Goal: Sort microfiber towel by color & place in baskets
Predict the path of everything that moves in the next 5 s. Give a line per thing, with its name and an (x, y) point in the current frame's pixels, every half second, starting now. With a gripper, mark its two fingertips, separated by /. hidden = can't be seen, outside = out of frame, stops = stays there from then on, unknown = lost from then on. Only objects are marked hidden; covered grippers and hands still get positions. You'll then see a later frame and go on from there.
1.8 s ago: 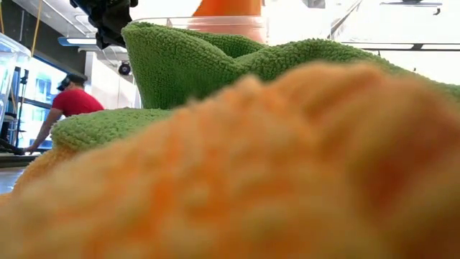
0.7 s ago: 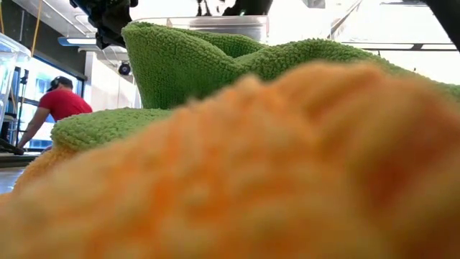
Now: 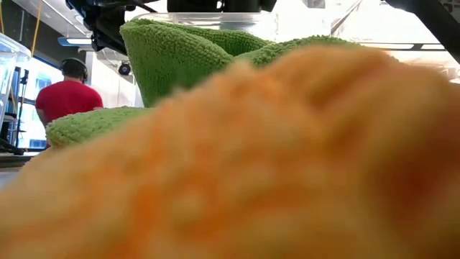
green microfiber towel: (227, 96) (223, 95) (219, 94) (216, 94) (216, 94) (216, 94) (215, 94) (214, 95) (197, 100) (171, 90) (96, 35)
orange microfiber towel: (264, 165) (265, 162) (265, 158) stops
clear plastic bin: (219, 101) (222, 100) (225, 100) (229, 99) (229, 99) (229, 99) (229, 99) (229, 99) (230, 100) hidden (230, 101)
robot's left gripper: (137, 56)/(138, 52) (136, 57)/(137, 52) (136, 57)/(137, 53) (136, 57)/(137, 53) (150, 29)/(151, 21) outside outside (178, 36)/(167, 25) (180, 92)/(177, 91) outside outside
robot's right gripper: (220, 140)/(220, 140) (232, 171)/(232, 171) (210, 129)/(213, 130) (222, 80)/(231, 83) (264, 56)/(267, 56) (342, 34)/(345, 41) (360, 44)/(361, 51) (361, 43)/(361, 51) (361, 43)/(361, 50) stops

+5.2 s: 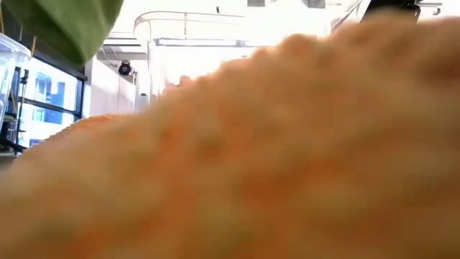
robot's right gripper: (359, 40)/(359, 48) (359, 40)/(359, 48) (354, 40)/(354, 47) (348, 42)/(349, 48) (346, 44)/(347, 50) (343, 44)/(344, 50) (339, 44)/(341, 50) (342, 44)/(344, 51) (350, 42)/(351, 50) (379, 63)/(378, 72) (407, 134)/(388, 135)

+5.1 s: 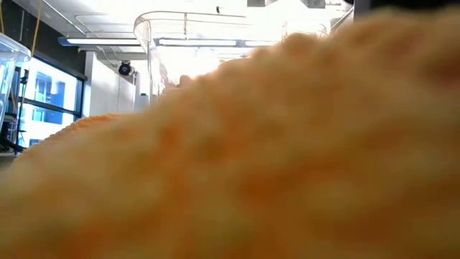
orange microfiber towel: hidden hidden (399, 50) (377, 40) (337, 25) (279, 22) (217, 34) (210, 56) (216, 78) (216, 104) (214, 106)
robot's left gripper: outside outside outside outside outside (114, 9)/(114, 9) outside (85, 17)/(85, 17) stops
robot's right gripper: (408, 151)/(389, 148) (390, 175)/(384, 172) (407, 52)/(407, 52) outside outside outside outside outside (219, 53)/(219, 53) (218, 123)/(218, 123) (210, 147)/(212, 148)

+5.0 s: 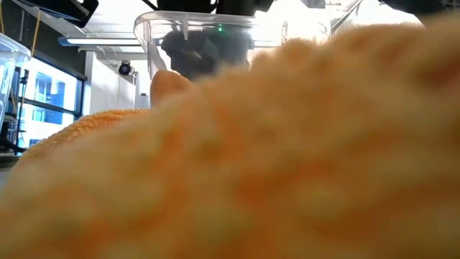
orange microfiber towel: (214, 106) (217, 99) (218, 98) (218, 98) (218, 98) (218, 98) (218, 98) (218, 98) hidden hidden (218, 98)
orange microfiber towel: (266, 155) (266, 155) (266, 155) (266, 155) (266, 155) (266, 155) (266, 155) (266, 155) (264, 148) (260, 137) (248, 58)
robot's left gripper: (83, 16)/(83, 16) (84, 16)/(83, 16) outside outside outside outside outside outside (115, 9)/(115, 9) (111, 4)/(111, 4) (110, 24)/(110, 24)
robot's right gripper: (210, 147)/(212, 148) (210, 83)/(219, 87) (267, 31)/(268, 31) outside outside (352, 1)/(345, 9) (335, 92)/(310, 102) (292, 163)/(281, 159) (295, 244)/(290, 228) (311, 86)/(311, 86) outside

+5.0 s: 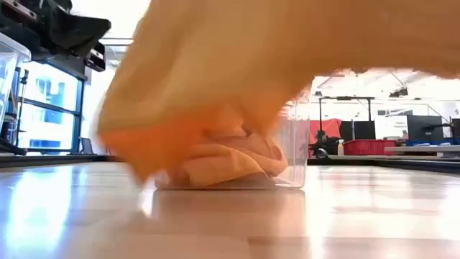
orange microfiber towel: (218, 98) (218, 98) (218, 99) (218, 100) (218, 104) (219, 109) (219, 111) (224, 105) stops
orange microfiber towel: (248, 58) (205, 0) (217, 30) (224, 38) (227, 55) (228, 76) (229, 82) (230, 68) stops
robot's left gripper: (110, 24)/(110, 24) (103, 24)/(103, 24) (100, 42)/(100, 42) (121, 67)/(121, 67) stops
robot's right gripper: outside outside outside outside (212, 5)/(212, 5) (218, 107)/(218, 107) (206, 144)/(206, 144) (214, 81)/(219, 86) (254, 14)/(254, 20) (304, 34)/(304, 35) (334, 70)/(334, 70)

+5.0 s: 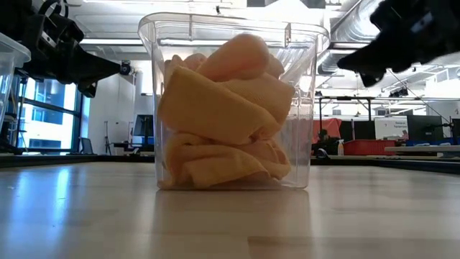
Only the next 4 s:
robot's right gripper: (334, 70)/(334, 70) (355, 62)/(355, 62) (363, 68)/(363, 68) stops

